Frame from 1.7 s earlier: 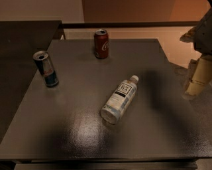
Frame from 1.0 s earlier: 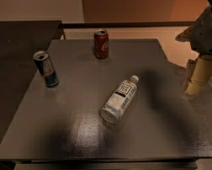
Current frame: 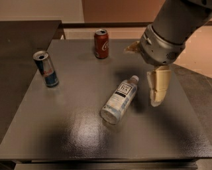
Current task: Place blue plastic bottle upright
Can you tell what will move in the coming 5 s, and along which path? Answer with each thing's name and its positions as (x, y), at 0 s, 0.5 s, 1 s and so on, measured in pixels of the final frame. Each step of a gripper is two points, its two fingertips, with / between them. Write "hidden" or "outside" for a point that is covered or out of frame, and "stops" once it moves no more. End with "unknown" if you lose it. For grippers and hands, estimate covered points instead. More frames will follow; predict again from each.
clear plastic tea bottle with blue label: (120, 100) (120, 100) (120, 100) (120, 100) (120, 100) (118, 98) (116, 94) (116, 86) (113, 73) (110, 61) (109, 56)
robot gripper: (124, 51)/(154, 106) (106, 65)/(147, 111) (94, 77)/(143, 114) (92, 79)/(142, 111) (95, 83)/(138, 107) (101, 87)/(133, 103) (108, 88)/(129, 97) (107, 79)/(130, 89) (103, 63)/(125, 77) (100, 51)/(121, 64) (98, 46)/(120, 59)

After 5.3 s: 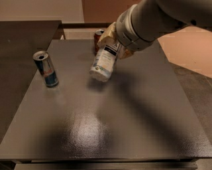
clear plastic tea bottle with blue label: (109, 55) (112, 50) (115, 46) (118, 44) (120, 42) (122, 43) (125, 46) (127, 49) (128, 52) (129, 56) (128, 58)
robot gripper: (98, 45)/(120, 58) (102, 42)/(121, 53) (105, 41)/(121, 49) (108, 39)/(122, 43) (110, 41)/(124, 40) (112, 46)/(129, 41) (114, 51)/(134, 42) (116, 54)/(137, 45) (118, 57)/(138, 49) (118, 59)/(139, 53) (117, 61)/(138, 55)

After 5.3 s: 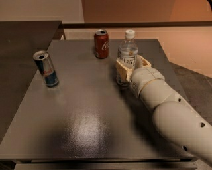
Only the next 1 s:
robot gripper: (116, 63)/(137, 57) (111, 66)/(140, 58) (100, 70)/(152, 57)

